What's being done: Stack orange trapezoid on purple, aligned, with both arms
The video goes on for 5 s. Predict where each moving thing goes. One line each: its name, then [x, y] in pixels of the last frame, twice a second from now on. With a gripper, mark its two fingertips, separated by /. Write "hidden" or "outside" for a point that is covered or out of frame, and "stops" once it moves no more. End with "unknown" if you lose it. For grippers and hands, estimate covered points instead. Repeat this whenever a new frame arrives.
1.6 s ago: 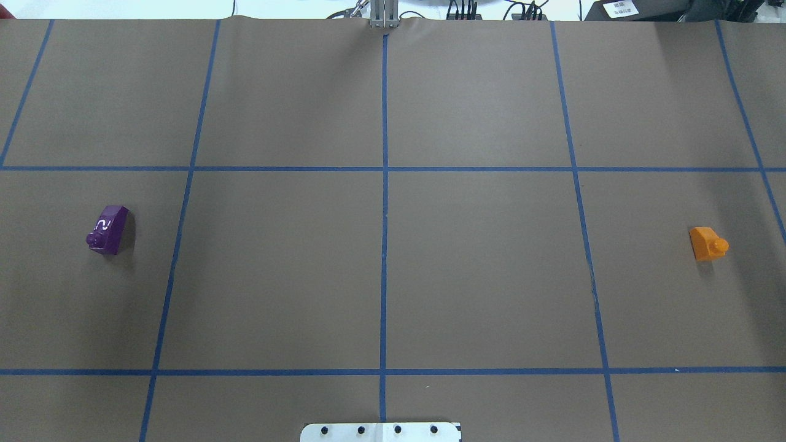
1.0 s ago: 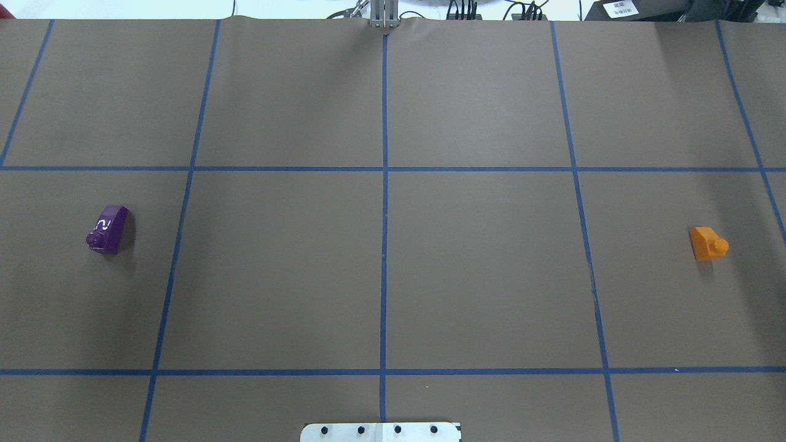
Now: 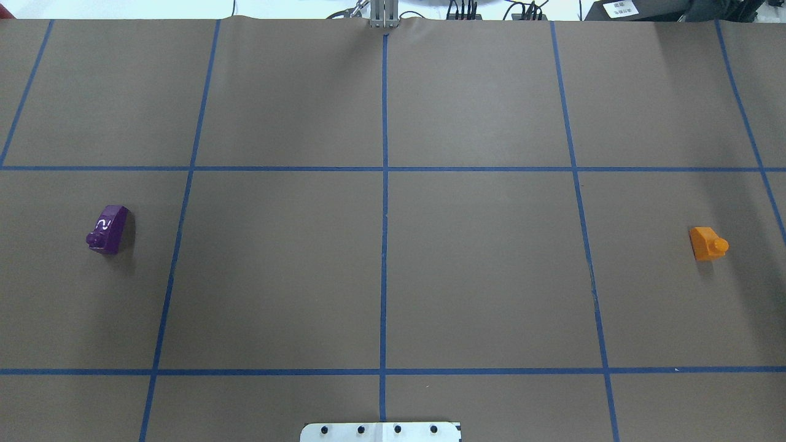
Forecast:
purple trapezoid block: [108, 230] [108, 230] [108, 230] [108, 230] [108, 230] [110, 230] [122, 225] [164, 206] [268, 193] [362, 181] [377, 188]
robot's left gripper: outside [25, 190]/[74, 189] [60, 217]/[109, 218] [72, 233]/[120, 236] [77, 234]/[122, 237] [96, 238]/[117, 240] [98, 237]/[115, 238] [152, 215]/[170, 218] [280, 201]/[295, 206] [350, 188]/[364, 196] [357, 192]/[371, 202]

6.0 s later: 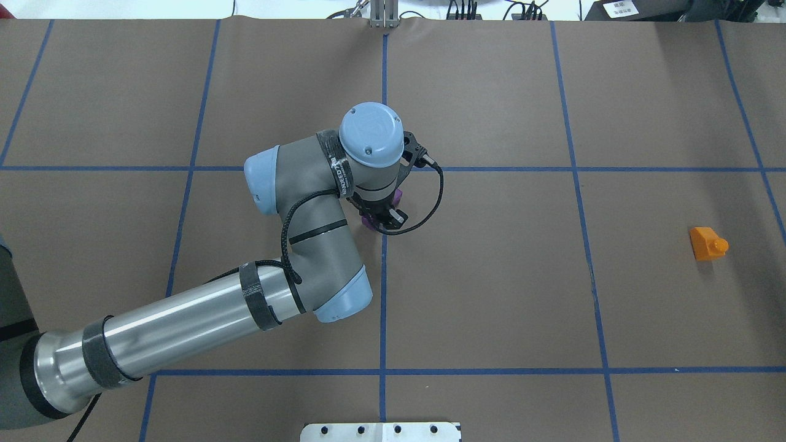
orange trapezoid block: [709, 243] [709, 243] [709, 243] [709, 243] [709, 243] [709, 243] [709, 243] [708, 244] [707, 245] [635, 207] [558, 166]
robot's left gripper: [364, 210]/[377, 220] [356, 190]/[391, 216] [317, 120]/[359, 144] [239, 81]/[285, 106] [221, 74]/[268, 99] [217, 73]/[264, 97] [214, 71]/[261, 95] [212, 71]/[258, 95] [210, 72]/[257, 95] [175, 67]/[221, 92] [97, 67]/[145, 91]
robot's right gripper: outside outside outside [750, 168]/outside [715, 211]/[759, 213] [696, 231]/[738, 231] [689, 240]/[729, 239] [687, 238]/[708, 238] [692, 235]/[707, 235] [653, 190]/[670, 195] [556, 146]/[574, 154]

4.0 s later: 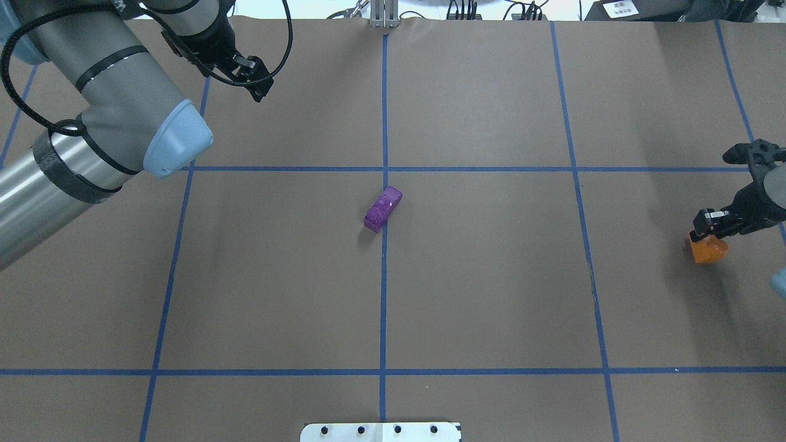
orange trapezoid block: [707, 246] [631, 205] [555, 164] [454, 151] [385, 168] [378, 186] [377, 194] [376, 200] stops
robot's left gripper: [210, 72]/[256, 96] [172, 66]/[218, 92] [93, 67]/[141, 91] [11, 75]/[60, 100] outside/[42, 115] stops
robot's right gripper: [692, 234]/[707, 234] [650, 188]/[666, 193] [552, 146]/[569, 153] [437, 127]/[453, 136] [382, 159]/[396, 169] [380, 179]/[394, 189] [379, 184]/[392, 194] [376, 190]/[389, 200] stops

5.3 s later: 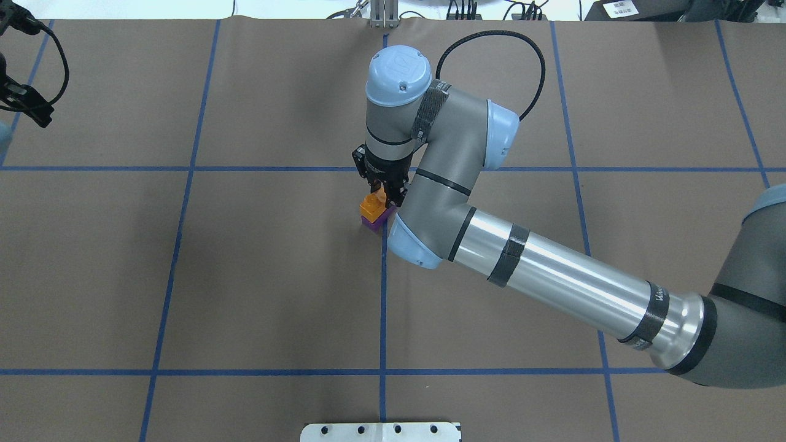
robot's left gripper: outside/[43, 119] outside/[44, 119] outside/[44, 119] outside/[45, 119] outside/[46, 118] outside/[46, 117] outside/[47, 116] outside/[45, 111] outside/[8, 98] outside outside
robot's right gripper: [376, 194]/[388, 205] [376, 196]/[388, 207] [376, 198]/[388, 209] [375, 199]/[387, 210] [372, 196]/[388, 210] [365, 186]/[399, 215] [362, 186]/[396, 216] [382, 166]/[424, 193] [500, 147]/[552, 162] [629, 142]/[683, 141] [750, 154]/outside

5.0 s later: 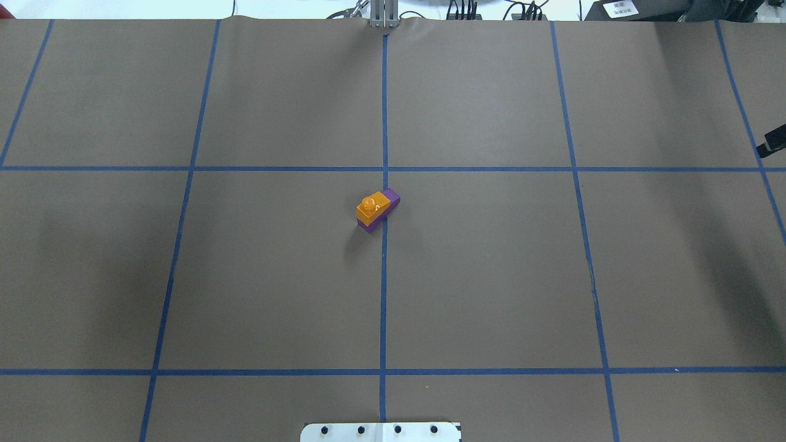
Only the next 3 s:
robot's right gripper: [754, 154]/outside outside outside outside outside stops

